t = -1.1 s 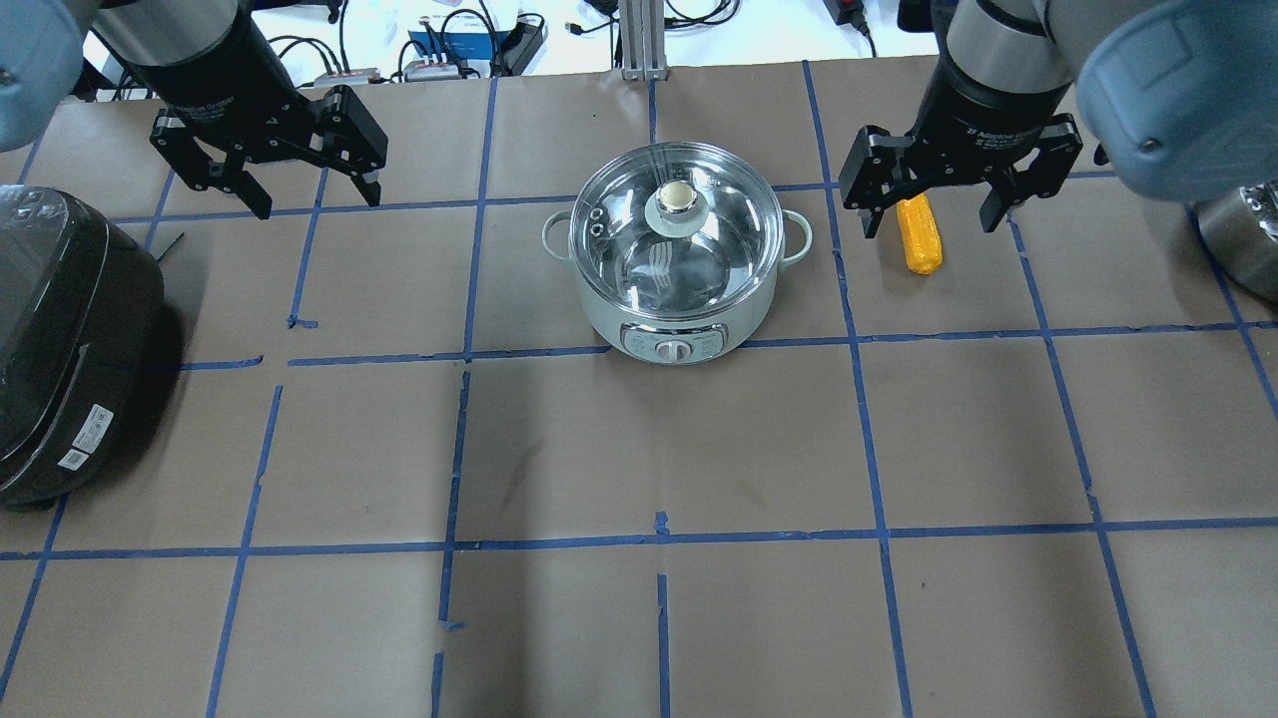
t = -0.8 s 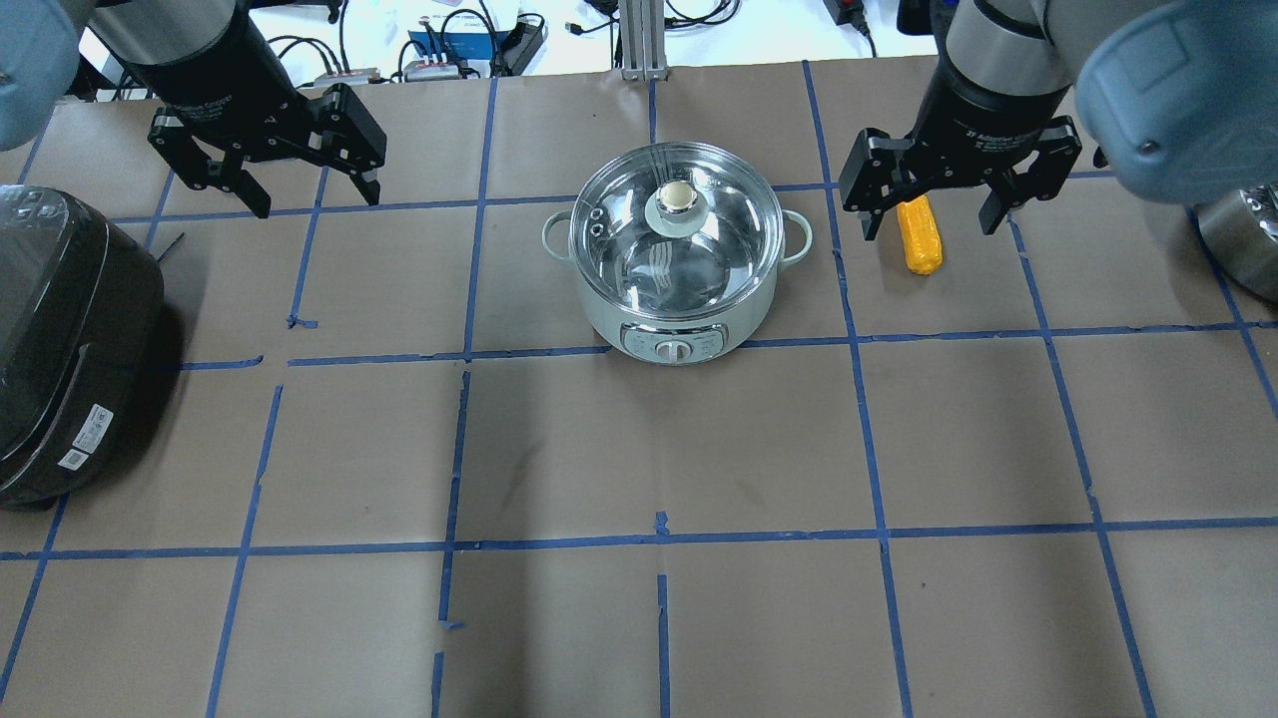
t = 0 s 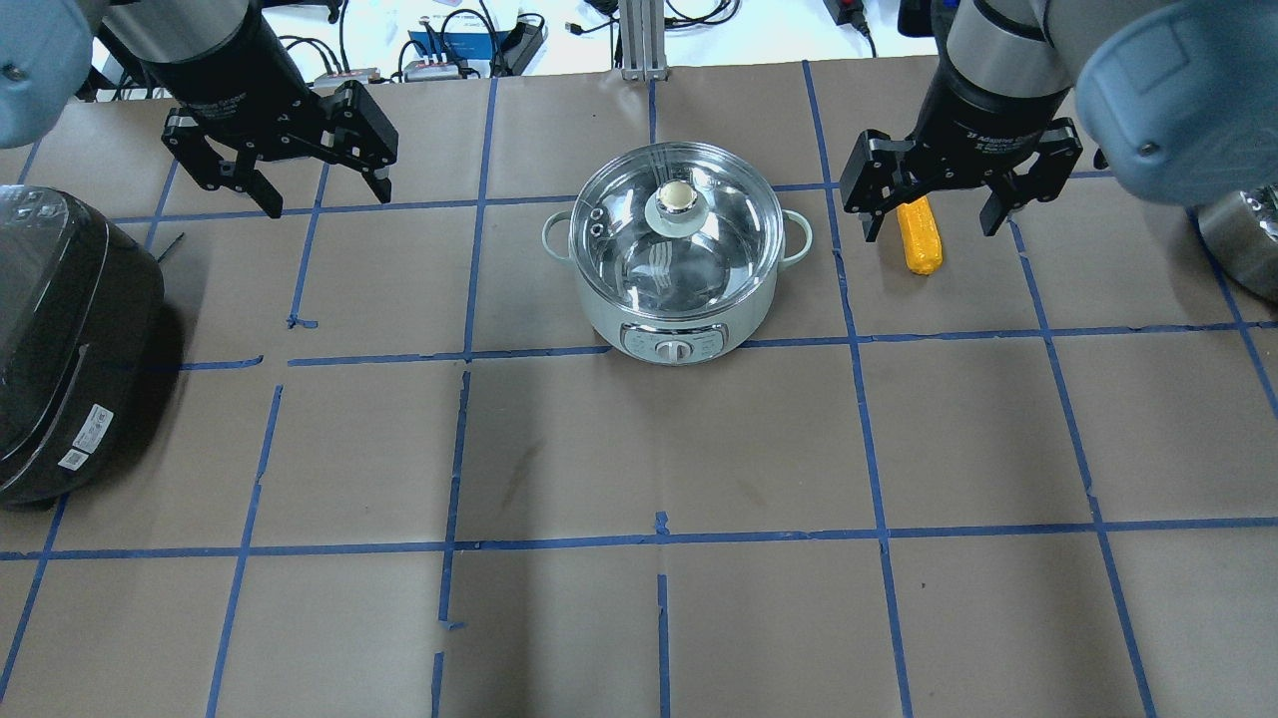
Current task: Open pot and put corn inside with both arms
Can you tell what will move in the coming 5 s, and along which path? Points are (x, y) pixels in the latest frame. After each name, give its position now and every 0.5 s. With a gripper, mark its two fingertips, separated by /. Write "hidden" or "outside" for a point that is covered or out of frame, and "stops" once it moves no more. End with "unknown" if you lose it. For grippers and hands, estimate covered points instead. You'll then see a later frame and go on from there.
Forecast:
glass pot lid: (677, 227) (677, 227) (677, 227) (677, 227) (677, 227) (602, 190) (508, 142) (396, 179) (385, 230) (387, 250) (391, 264)
yellow corn cob: (919, 229) (919, 229) (919, 229) (919, 229) (919, 229) (919, 229) (919, 229) (919, 225) (922, 208) (809, 209) (677, 213)
robot's left gripper: (285, 208)/(384, 194) (446, 169)/(536, 146) (592, 178)/(671, 153) (633, 194)/(709, 170) (647, 208)/(710, 189) (655, 179)/(698, 167) (510, 105)/(556, 96) (353, 155)/(394, 149) (362, 223)/(397, 218) (365, 233)/(399, 229) (334, 231)/(387, 225)
robot's right gripper: (873, 232)/(981, 227) (871, 233)/(979, 227) (868, 228)/(975, 223) (855, 202)/(959, 198) (874, 176)/(966, 176) (911, 202)/(986, 204) (906, 237)/(972, 240) (908, 261)/(951, 263) (896, 221)/(928, 222) (739, 194)/(775, 194) (662, 236)/(696, 233)

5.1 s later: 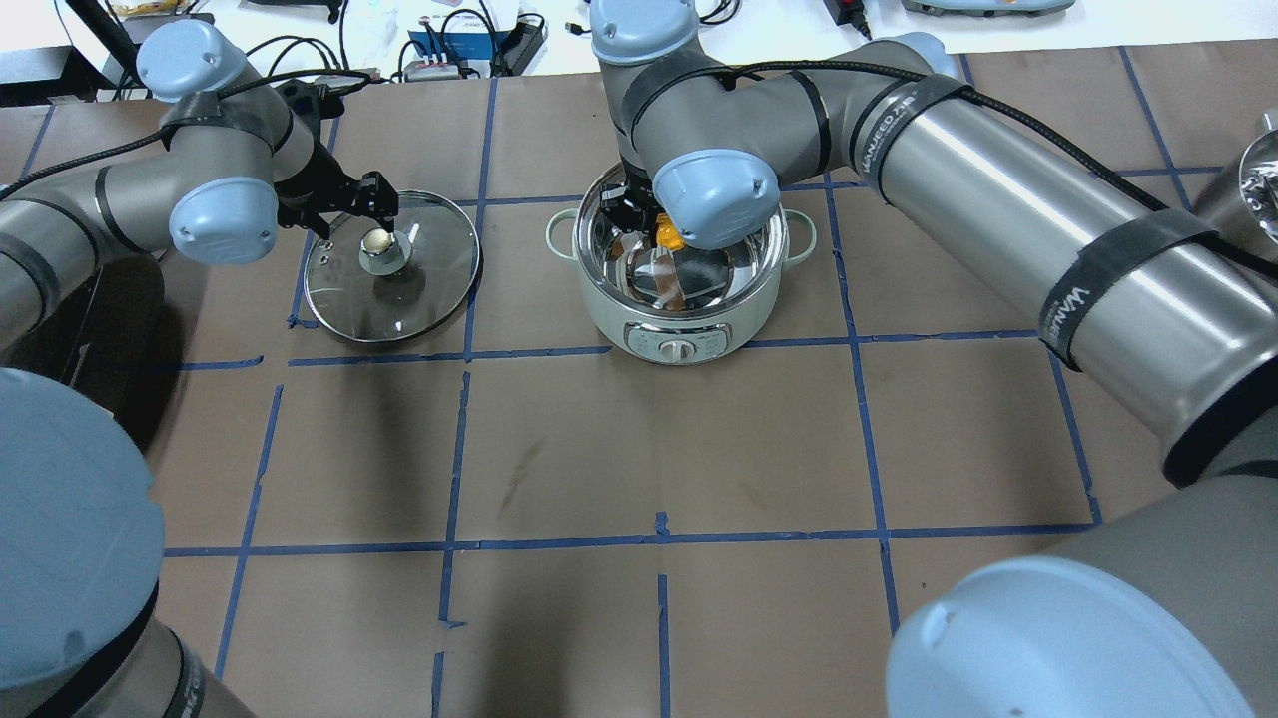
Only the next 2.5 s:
yellow corn cob: (663, 213) (667, 244) stops
robot's left gripper: (329, 230)/(386, 224) (253, 225)/(337, 219) (254, 230)/(351, 227) (280, 232)/(378, 226) stops
robot's right gripper: (660, 240)/(694, 237) (665, 271)/(697, 268) (657, 246)/(726, 241) (746, 210)/(840, 206) (854, 242)/(968, 243) (855, 231)/(969, 222)

